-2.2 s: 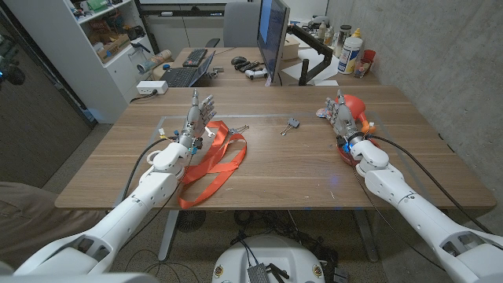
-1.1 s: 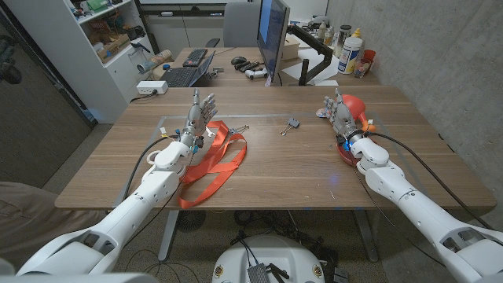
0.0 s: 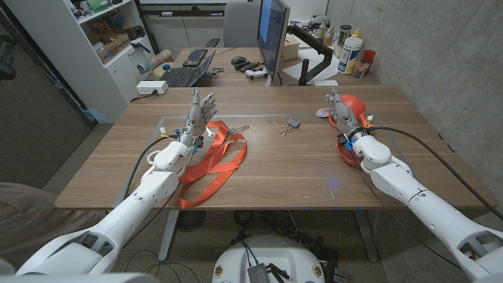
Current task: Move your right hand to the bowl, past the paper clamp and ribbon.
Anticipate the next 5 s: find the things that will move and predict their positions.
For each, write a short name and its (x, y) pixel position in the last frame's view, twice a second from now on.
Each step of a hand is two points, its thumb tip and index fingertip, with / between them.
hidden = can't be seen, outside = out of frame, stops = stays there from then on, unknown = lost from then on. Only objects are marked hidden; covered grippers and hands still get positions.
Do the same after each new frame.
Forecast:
right hand: (333, 86)/(327, 95) (334, 88)/(330, 96) (337, 89)/(334, 97) (336, 90)/(336, 98) (335, 91)/(337, 99) (334, 93)/(338, 99) (333, 95)/(339, 99) (332, 97)/(341, 100) (332, 99)/(343, 101) (332, 101)/(344, 103) (331, 106)/(345, 105)

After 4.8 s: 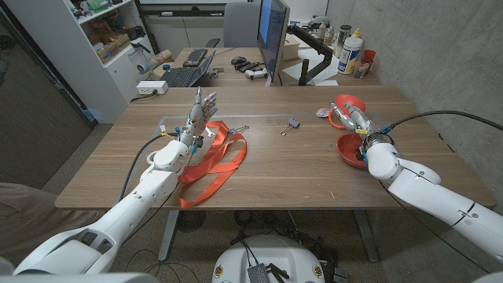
left hand: (199, 87)/(215, 93) (200, 88)/(217, 94) (202, 90)/(219, 96) (204, 89)/(221, 96) (207, 88)/(222, 96) (208, 89)/(223, 97) stops
right hand: (332, 104)/(345, 104) (329, 110)/(346, 107) (329, 116)/(349, 111) (331, 122)/(350, 114) (333, 127)/(350, 117) (332, 133)/(349, 123) (333, 138)/(350, 127) (332, 142)/(351, 131) (331, 144)/(352, 133) (329, 145)/(352, 135) (330, 146)/(352, 138)

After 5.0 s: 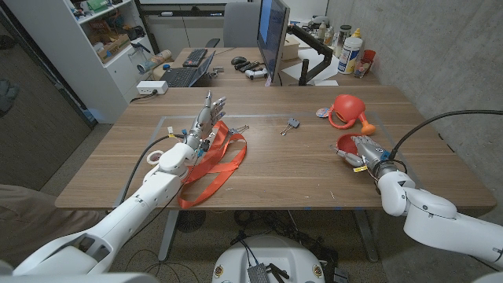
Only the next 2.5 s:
right hand: (330, 146)/(352, 138) (331, 151)/(350, 140) (331, 156)/(348, 142) (332, 159)/(349, 145) stops

